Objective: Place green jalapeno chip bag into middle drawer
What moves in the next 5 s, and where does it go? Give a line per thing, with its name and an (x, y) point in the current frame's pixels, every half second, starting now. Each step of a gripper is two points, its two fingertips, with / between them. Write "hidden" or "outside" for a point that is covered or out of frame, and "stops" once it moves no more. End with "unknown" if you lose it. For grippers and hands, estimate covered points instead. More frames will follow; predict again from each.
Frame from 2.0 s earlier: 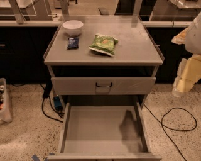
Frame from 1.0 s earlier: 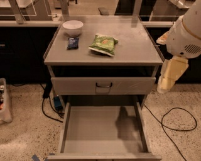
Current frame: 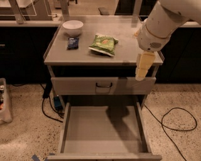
green jalapeno chip bag: (104, 45) (104, 45) (104, 45) (104, 45) (104, 45) (104, 45) (104, 45) (104, 45) (103, 43) (101, 42) (101, 41)
robot gripper with yellow fingers: (139, 79)/(134, 35) (133, 78)/(126, 36) (125, 72)/(115, 33) (123, 66)/(112, 30) (121, 63)/(110, 29) (119, 62)/(109, 30) (115, 61)/(104, 30) (113, 59)/(102, 28) (110, 56)/(101, 33) (107, 51)/(102, 40) (104, 48)/(104, 42)

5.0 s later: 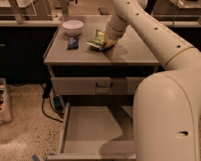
green jalapeno chip bag: (101, 41) (102, 42) (104, 42) (109, 38) (110, 36) (110, 36) (110, 36) (114, 39) (123, 52) (129, 63) (129, 71)
robot gripper with yellow fingers: (104, 48)/(104, 42) (104, 48)/(105, 43) (107, 42)/(106, 38) (111, 34)/(109, 29) (112, 30)/(110, 26) (111, 29)/(109, 25) (111, 28)/(109, 24) (116, 31)/(114, 26) (126, 44)/(124, 39) (133, 57)/(130, 52) (133, 65)/(131, 60)

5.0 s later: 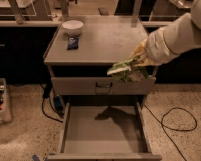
green jalapeno chip bag: (129, 71) (128, 91) (126, 104) (123, 111) (122, 115) (120, 118) (117, 120) (113, 121) (110, 122) (112, 126) (112, 128)
robot gripper with yellow fingers: (133, 65)/(131, 60) (132, 87)/(129, 82) (129, 101)/(127, 96) (127, 108)/(124, 103) (126, 113)/(123, 108) (123, 115)/(121, 111) (120, 118)/(118, 114) (116, 119)/(114, 114) (114, 120)/(111, 115) (116, 125)/(113, 120) (117, 127)/(114, 122)

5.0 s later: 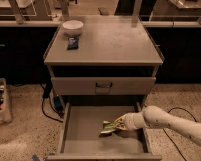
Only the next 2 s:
green jalapeno chip bag: (112, 128) (112, 130) (112, 132) stops
robot gripper with yellow fingers: (117, 127)/(114, 122) (118, 132)/(114, 117) (120, 137)/(114, 112) (122, 140)/(115, 108) (125, 139)/(117, 105)

